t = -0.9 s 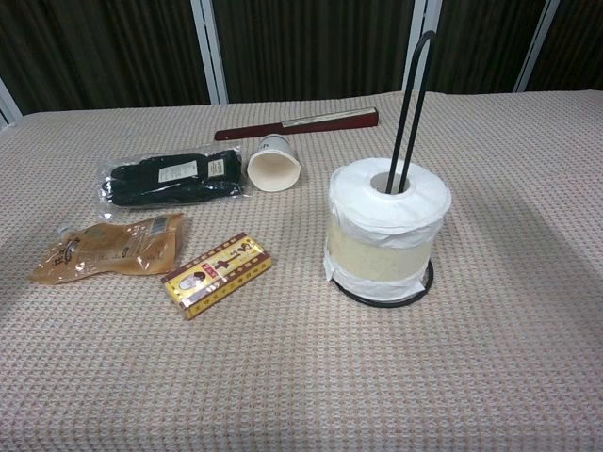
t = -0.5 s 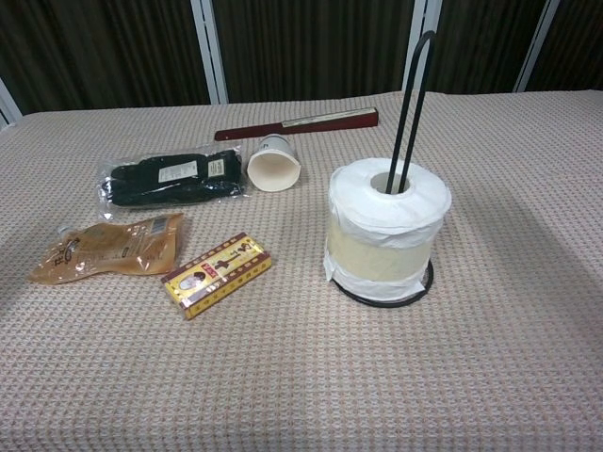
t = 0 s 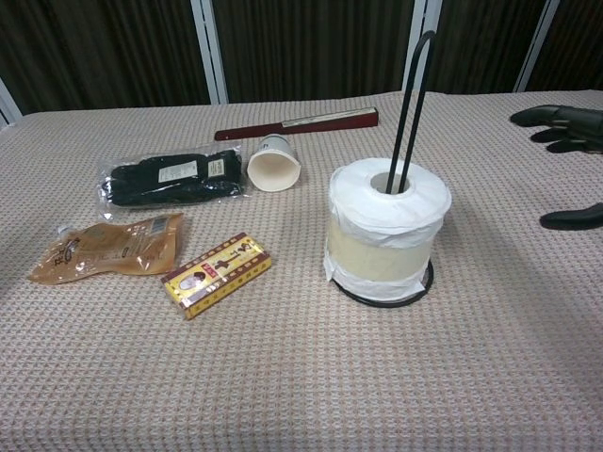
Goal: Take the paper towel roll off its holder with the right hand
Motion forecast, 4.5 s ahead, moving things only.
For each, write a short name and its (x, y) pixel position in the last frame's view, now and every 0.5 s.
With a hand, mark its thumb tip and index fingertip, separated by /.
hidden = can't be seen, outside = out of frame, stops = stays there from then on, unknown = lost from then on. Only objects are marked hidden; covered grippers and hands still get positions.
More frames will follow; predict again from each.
white paper towel roll: (384, 229) (383, 228) (374, 223) (372, 170) (469, 0) (601, 61) (595, 198) (582, 215) stops
black wire paper towel holder: (393, 191) (391, 190) (379, 185) (367, 186) (359, 190) stops
right robot hand: (542, 221)/(512, 119) (417, 237)/(398, 147) (376, 224)/(370, 150) (367, 167)/(369, 91) outside outside (601, 184)/(593, 110) outside outside outside

